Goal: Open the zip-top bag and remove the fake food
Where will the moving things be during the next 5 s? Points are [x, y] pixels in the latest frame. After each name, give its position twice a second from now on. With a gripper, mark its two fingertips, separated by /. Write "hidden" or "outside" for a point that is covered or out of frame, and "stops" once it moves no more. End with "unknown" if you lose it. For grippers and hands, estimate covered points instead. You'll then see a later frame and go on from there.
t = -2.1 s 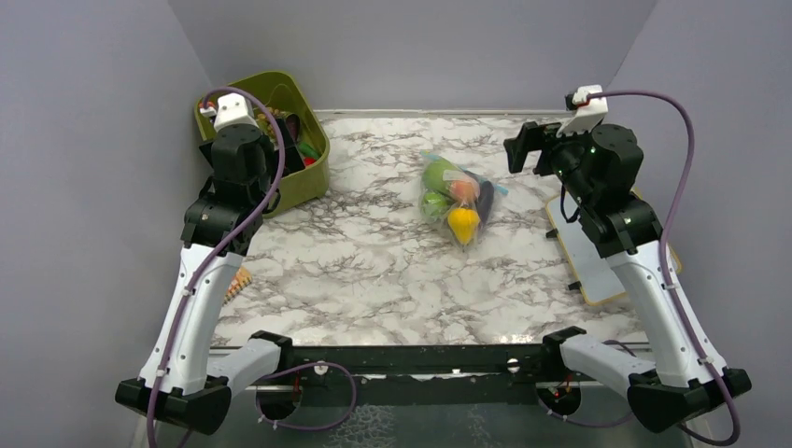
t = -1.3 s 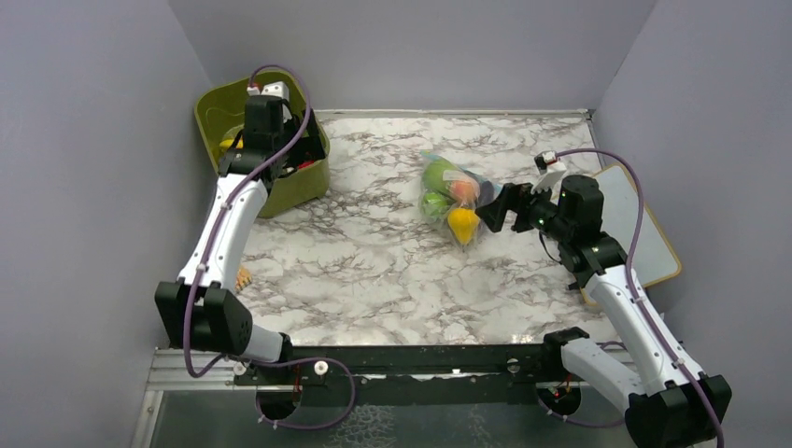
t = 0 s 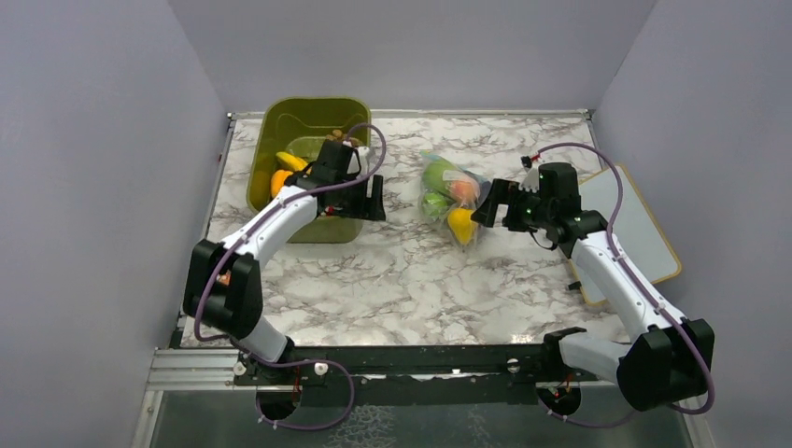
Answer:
olive green bin of toy produce: [311, 170] [323, 191] stops
clear zip-top bag of fake food: [457, 198] [457, 198] [457, 198] [457, 198] [457, 198] [455, 198] [454, 199] [457, 208] [467, 228] stops
robot's left gripper: [361, 214]/[384, 216] [356, 244]/[377, 245] [347, 221]/[373, 222] [370, 210]/[394, 215] [407, 234]/[430, 245] [413, 236]/[437, 246] [409, 234]/[434, 242] [403, 236]/[428, 242] [405, 237]/[431, 242] [401, 236]/[429, 242] [397, 234]/[429, 242]
robot's right gripper: [473, 216]/[503, 220] [472, 228]/[502, 235] [488, 213]/[518, 227] [493, 200]/[515, 218] [491, 195]/[503, 207] [487, 193]/[496, 203] [483, 197]/[485, 199] [489, 214]/[489, 214] [489, 255]/[500, 262] [504, 206]/[517, 215] [487, 209]/[498, 217]

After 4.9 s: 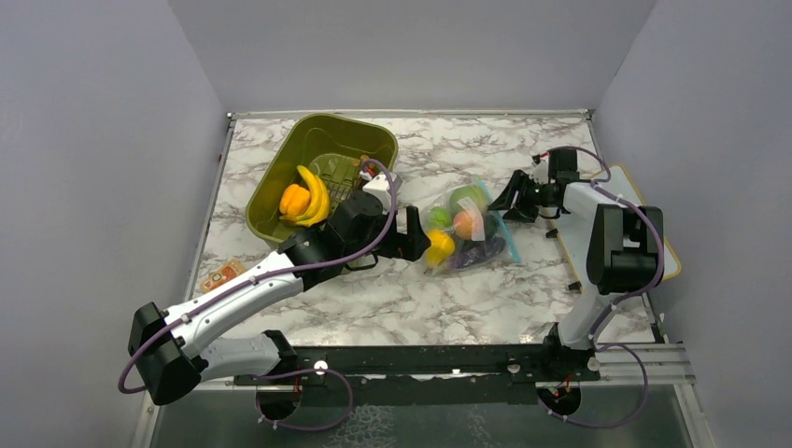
clear zip-top bag of fake food: [468, 229] [465, 231] [463, 230] [468, 231] [451, 251] [455, 257] [457, 259] [457, 261] [457, 264] [450, 272] [449, 274]
robot's left gripper: [397, 234]/[429, 242] [397, 234]/[430, 241] [394, 235]/[427, 242] [396, 227]/[430, 235] [390, 211]/[423, 216] [382, 220]/[410, 227] [408, 215]/[430, 234] [427, 217]/[438, 229] [434, 223]/[434, 223] [430, 238]/[430, 238] [424, 244]/[424, 244]
robot's right gripper: [490, 208]/[502, 216] [484, 213]/[488, 217] [488, 209]/[489, 209] [489, 199]/[490, 199] [457, 218]/[457, 218] [456, 229]/[457, 229] [456, 229]/[457, 229] [457, 232]/[457, 231] [458, 231]/[458, 230] [455, 211]/[460, 204] [440, 230]/[444, 217]

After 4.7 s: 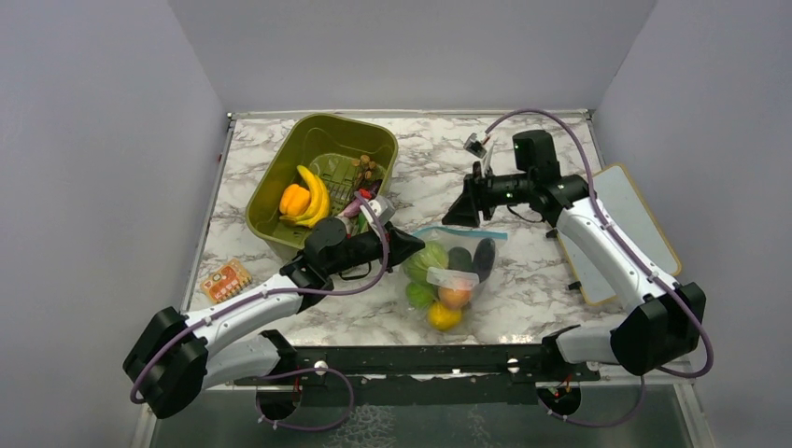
robot's left gripper: [425, 243]/[425, 243] [424, 245]/[424, 245] [423, 245]/[423, 245] [421, 245]/[421, 245] [400, 236]/[419, 261] [402, 221]/[422, 248] [410, 230]/[414, 239] [399, 217]/[415, 247] [414, 238]/[417, 257] [416, 247]/[416, 247] [413, 247]/[413, 247]
robot's right gripper: [442, 220]/[448, 211] [436, 228]/[437, 215] [433, 233]/[433, 222] [434, 229]/[434, 228] [445, 242]/[445, 241] [445, 243]/[445, 242] [445, 245]/[445, 243] [445, 249]/[445, 247] [445, 252]/[444, 250] [444, 246]/[442, 234] [420, 246]/[418, 224]

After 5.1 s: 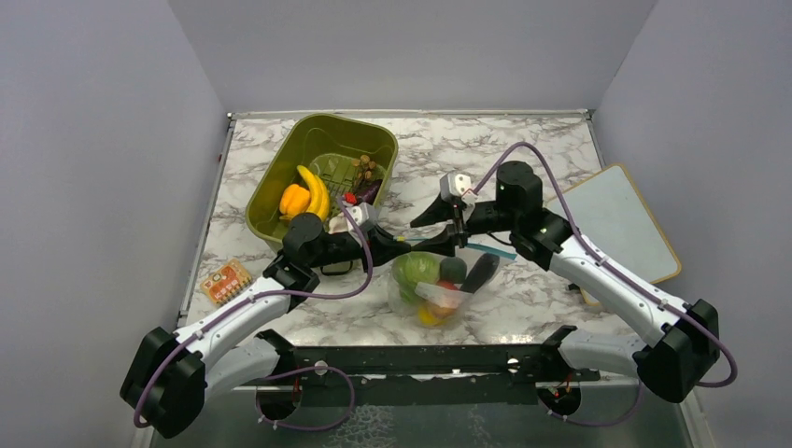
clear zip-top bag of fake food: [443, 281] [441, 280] [441, 280] [440, 280] [438, 281] [437, 282] [438, 282] [439, 282] [438, 280] [436, 278] [426, 269]
robot's left gripper: [412, 247]/[412, 247] [410, 248]/[410, 248] [409, 248]/[409, 248] [409, 248]/[409, 248] [408, 248]/[408, 249] [406, 251]/[406, 251] [408, 236]/[411, 245] [410, 239]/[411, 241] [410, 238]/[410, 238] [403, 234]/[403, 234] [395, 226]/[395, 226]
robot's right gripper: [412, 247]/[410, 227] [397, 246]/[396, 236] [396, 244]/[396, 237] [396, 244]/[396, 239] [399, 240]/[399, 237] [409, 241]/[409, 238] [414, 242]/[414, 240] [415, 243]/[415, 240] [420, 239]/[420, 237] [443, 234]/[443, 232] [458, 235]/[458, 232]

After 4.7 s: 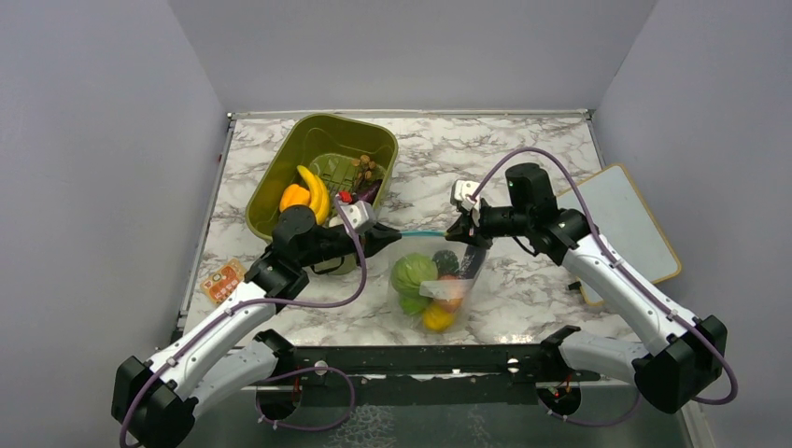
clear zip-top bag of fake food: [436, 277] [421, 265] [407, 254] [407, 252] [407, 255] [412, 262] [412, 263] [412, 264] [412, 264] [426, 251] [439, 237]
robot's left gripper: [401, 232]/[401, 232] [391, 223]/[391, 223] [374, 212]/[374, 212] [373, 212]/[373, 212] [381, 216]/[381, 216] [395, 231]/[395, 231] [395, 233]/[396, 233] [396, 233]/[396, 233] [396, 234]/[396, 234] [384, 204]/[402, 242] [386, 180]/[414, 197]
robot's right gripper: [447, 235]/[447, 232] [461, 235]/[462, 233] [477, 238]/[478, 235] [479, 246]/[483, 233] [456, 216]/[465, 198] [444, 217]/[451, 199] [439, 228]/[443, 211] [436, 234]/[439, 219] [433, 230]/[433, 228] [442, 216]/[443, 215] [468, 185]/[469, 184]

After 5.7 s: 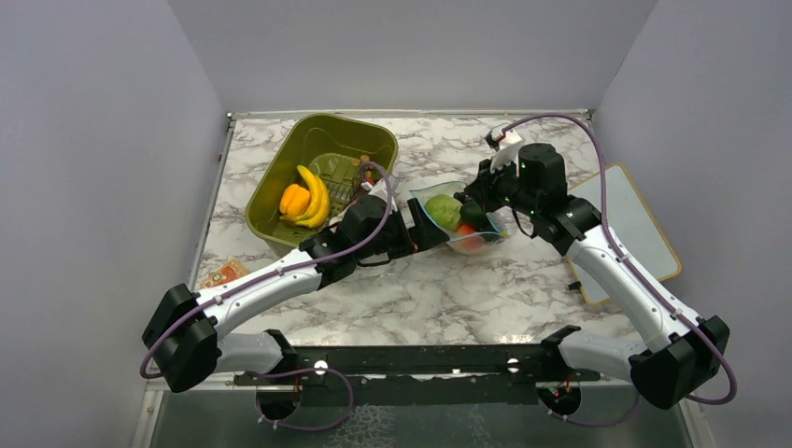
clear zip-top bag of fake food: [458, 218] [459, 221] [460, 224] [460, 222] [460, 220] [488, 199] [491, 203] [477, 223] [470, 235] stops
robot's left gripper: [422, 243]/[447, 235] [439, 244]/[451, 234] [445, 238]/[445, 238] [444, 238]/[444, 238] [448, 230]/[448, 230] [488, 193]/[488, 193] [440, 238]/[440, 238] [424, 230]/[435, 230] [428, 224]/[444, 224] [451, 248]/[468, 245] [464, 245]/[482, 242]
robot's right gripper: [465, 189]/[467, 188] [464, 193]/[465, 192] [463, 200]/[466, 198] [448, 211]/[462, 196] [462, 183]/[464, 182] [518, 151]/[520, 151] [476, 216]/[477, 216] [465, 216]/[466, 216] stops

